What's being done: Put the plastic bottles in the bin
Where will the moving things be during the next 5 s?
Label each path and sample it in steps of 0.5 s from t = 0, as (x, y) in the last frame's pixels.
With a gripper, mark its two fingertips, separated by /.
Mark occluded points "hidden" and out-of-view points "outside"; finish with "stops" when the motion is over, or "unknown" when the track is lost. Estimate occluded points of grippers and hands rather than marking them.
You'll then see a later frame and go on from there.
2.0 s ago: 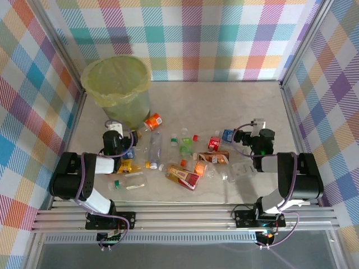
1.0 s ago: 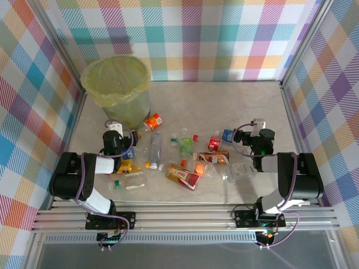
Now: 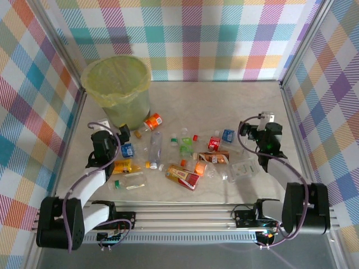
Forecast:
bottle with yellow label: (128, 166) (128, 166) (128, 166) (128, 166) (128, 166) (128, 165) (127, 161) (123, 151) (117, 132) (112, 114) (112, 95)
robot's left gripper: (103, 131)/(122, 125) (94, 154)/(109, 138) (105, 175)/(116, 157) (105, 180)/(114, 161) (107, 176)/(113, 157) (109, 172)/(112, 156) (108, 166)/(110, 154) (102, 162)/(104, 151) (101, 155)/(102, 144) (90, 126)/(92, 116) (76, 74)/(80, 63)
robot's right gripper: (244, 122)/(264, 123) (245, 125)/(264, 130) (242, 132)/(262, 136) (241, 132)/(261, 136) (236, 132)/(256, 135) (233, 132)/(253, 135) (233, 131)/(252, 134) (232, 132)/(252, 134) (233, 130)/(253, 132) stops

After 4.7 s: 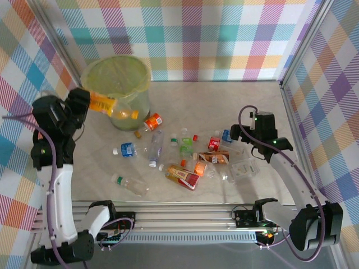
bottle with yellow label: (109, 106) (113, 87) (117, 68) (120, 76) (123, 85) (118, 91) (116, 94) stops
robot's left gripper: (82, 103)/(85, 92) (74, 61)/(79, 51) (93, 51)/(102, 45) (111, 63)/(121, 60) (110, 72)/(126, 68) (106, 62)/(127, 56) (91, 95)/(110, 81) (97, 162)/(108, 142) (101, 191)/(111, 170) (112, 189)/(121, 169) (118, 196)/(127, 176)

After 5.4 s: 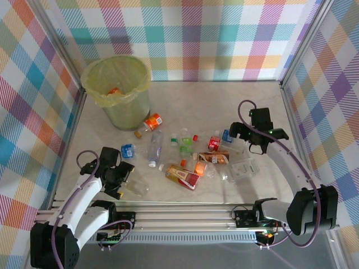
clear bottle with green neck band: (131, 184) (133, 182) (132, 180) (126, 142) (121, 104) (113, 63) (117, 72) (120, 82) hidden hidden hidden
robot's left gripper: (122, 192)/(131, 172) (128, 188)/(136, 173) (126, 182)/(131, 170) (113, 156)/(120, 145) (109, 111)/(119, 102) (100, 59)/(110, 50) (106, 63)/(117, 57) (113, 75)/(124, 71) (114, 79)/(128, 74) (113, 81)/(128, 74) (97, 71)/(116, 59)
robot's right gripper: (234, 130)/(254, 135) (234, 130)/(253, 135) (235, 128)/(255, 133) (236, 129)/(256, 134) (239, 127)/(259, 134) (240, 127)/(259, 136) (240, 128)/(259, 139) (244, 133)/(263, 145) (246, 138)/(264, 150) (245, 137)/(263, 149) (243, 135)/(262, 146)

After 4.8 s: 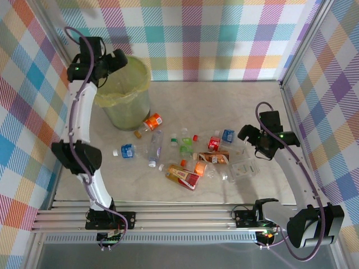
clear bottle with blue label: (131, 151) (131, 151) (131, 151) (131, 151) (132, 152) (132, 152) (132, 155) (124, 154) (106, 136) (103, 84) (115, 66)
robot's left gripper: (102, 69)/(121, 59) (97, 110)/(113, 94) (104, 155)/(113, 135) (119, 160)/(128, 142) (123, 161)/(131, 143) (125, 160)/(132, 143) (126, 161)/(131, 149) (116, 160)/(121, 149) (87, 136)/(94, 125) (85, 78)/(97, 70) (108, 54)/(121, 54)

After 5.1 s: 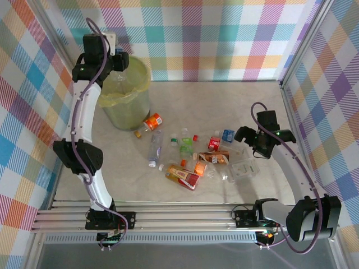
clear bottle with blue label: (118, 64) (119, 80) (117, 87) (115, 94) (113, 98) stops
robot's left gripper: (110, 56)/(123, 57) (114, 75)/(126, 79) (116, 86)/(130, 92) (111, 81)/(130, 89) (100, 58)/(124, 63) (139, 84)/(161, 92) (147, 110)/(163, 117) (149, 118)/(161, 124) stops

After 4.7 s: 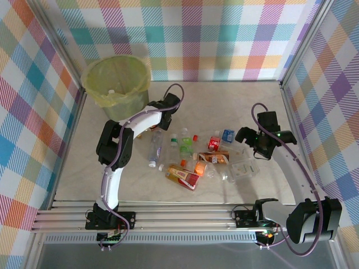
bottle with orange label and gold cap: (150, 125) (152, 125) (154, 126) (156, 126) (158, 125) (163, 117) (171, 96) (169, 77) (143, 71) (117, 65) (114, 68)
robot's left gripper: (149, 117)/(161, 123) (151, 117)/(162, 122) (155, 115)/(170, 119) (152, 116)/(167, 121) (152, 121)/(164, 125) (157, 110)/(167, 113) (171, 88)/(183, 91) (169, 63)/(182, 66) (137, 48)/(152, 50) (96, 47)/(110, 45) (101, 56)/(113, 53)

